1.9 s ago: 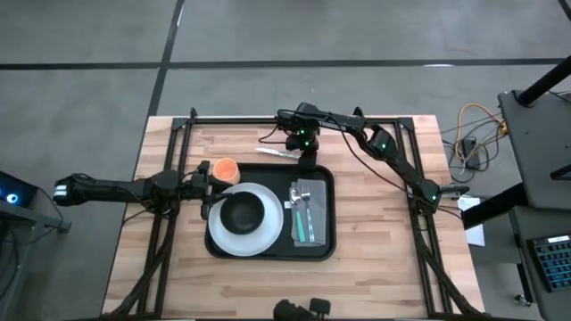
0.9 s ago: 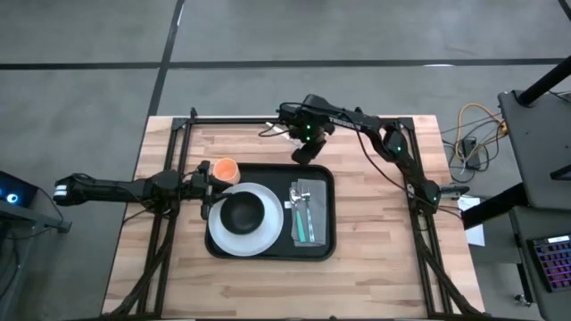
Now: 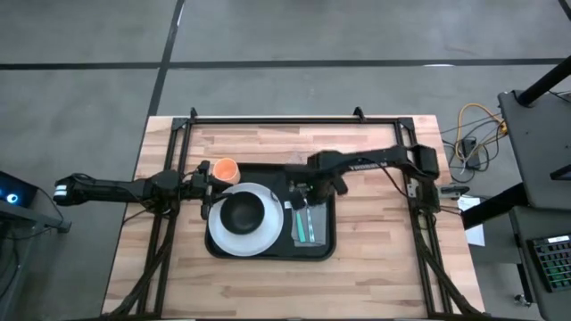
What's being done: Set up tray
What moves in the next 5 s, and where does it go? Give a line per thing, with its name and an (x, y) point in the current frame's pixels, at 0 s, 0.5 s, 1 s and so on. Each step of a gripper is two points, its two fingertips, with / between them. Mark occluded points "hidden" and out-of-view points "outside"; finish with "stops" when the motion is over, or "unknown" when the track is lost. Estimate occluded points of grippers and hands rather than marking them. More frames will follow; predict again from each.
silver table knife: (305, 181) (315, 203) (316, 209) stops
robot's right gripper: (314, 204)/(316, 204) (310, 235)/(312, 235) (313, 240)/(314, 240) (319, 238)/(321, 238) (318, 240)/(320, 239) (315, 239)/(322, 238) (312, 234)/(320, 232) (309, 214)/(315, 211) (311, 185)/(315, 181) (292, 165)/(295, 160) (284, 182)/(285, 178)

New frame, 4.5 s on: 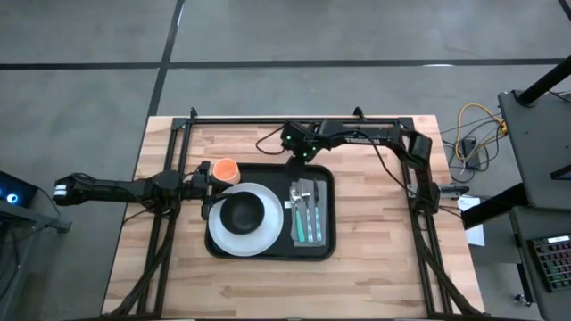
robot's right gripper: (292, 165)/(295, 160) (284, 182)/(285, 178) (280, 189)/(280, 185) (313, 193)/(313, 188) (332, 188)/(332, 185) (332, 186)/(332, 181) (345, 185)/(345, 181) (362, 187)/(362, 182) (361, 192)/(361, 188) stops

